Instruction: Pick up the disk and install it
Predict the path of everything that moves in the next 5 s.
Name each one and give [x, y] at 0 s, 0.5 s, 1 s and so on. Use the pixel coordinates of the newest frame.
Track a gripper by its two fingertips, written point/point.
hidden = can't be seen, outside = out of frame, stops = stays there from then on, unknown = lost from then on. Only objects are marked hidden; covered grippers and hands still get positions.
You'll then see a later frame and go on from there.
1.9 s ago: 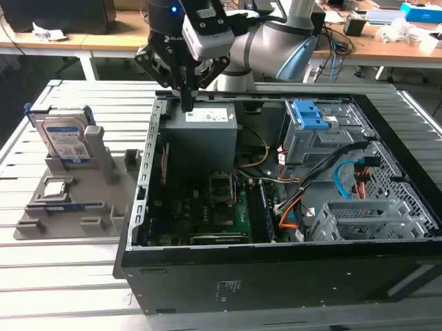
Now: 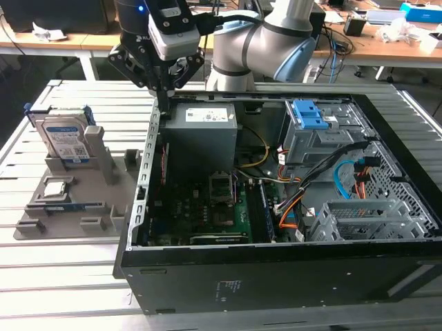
black robot gripper: [161, 112]/[166, 111] [157, 112]/[163, 111] [154, 112]/[160, 111] [150, 112]/[155, 111] [140, 112]/[145, 111] [132, 112]/[137, 111] [125, 112]/[130, 111] [119, 112]/[124, 111] [113, 112]/[118, 111] [106, 112]/[111, 111] [98, 112]/[103, 111]

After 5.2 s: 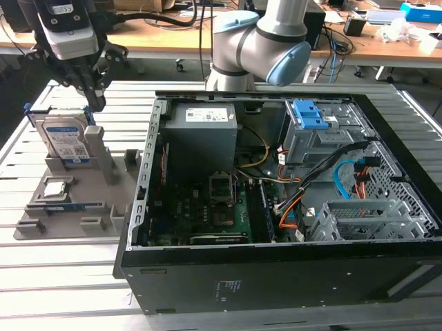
black robot gripper: [95, 112]/[100, 111] [88, 112]/[94, 111] [83, 112]/[88, 110] [78, 112]/[84, 110] [74, 112]/[79, 110] [69, 112]/[74, 110] [63, 112]/[69, 110] [57, 112]/[63, 110] [52, 112]/[57, 110] [46, 112]/[52, 110] [41, 112]/[46, 110]

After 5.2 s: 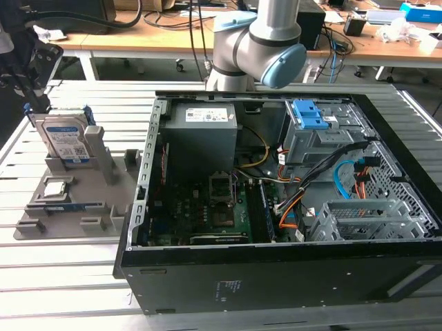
black robot gripper: [39, 112]/[44, 110] [33, 112]/[39, 110] [28, 112]/[33, 110] [22, 112]/[28, 110] [16, 112]/[22, 110] [9, 112]/[15, 110] [2, 112]/[8, 110] outside outside outside outside

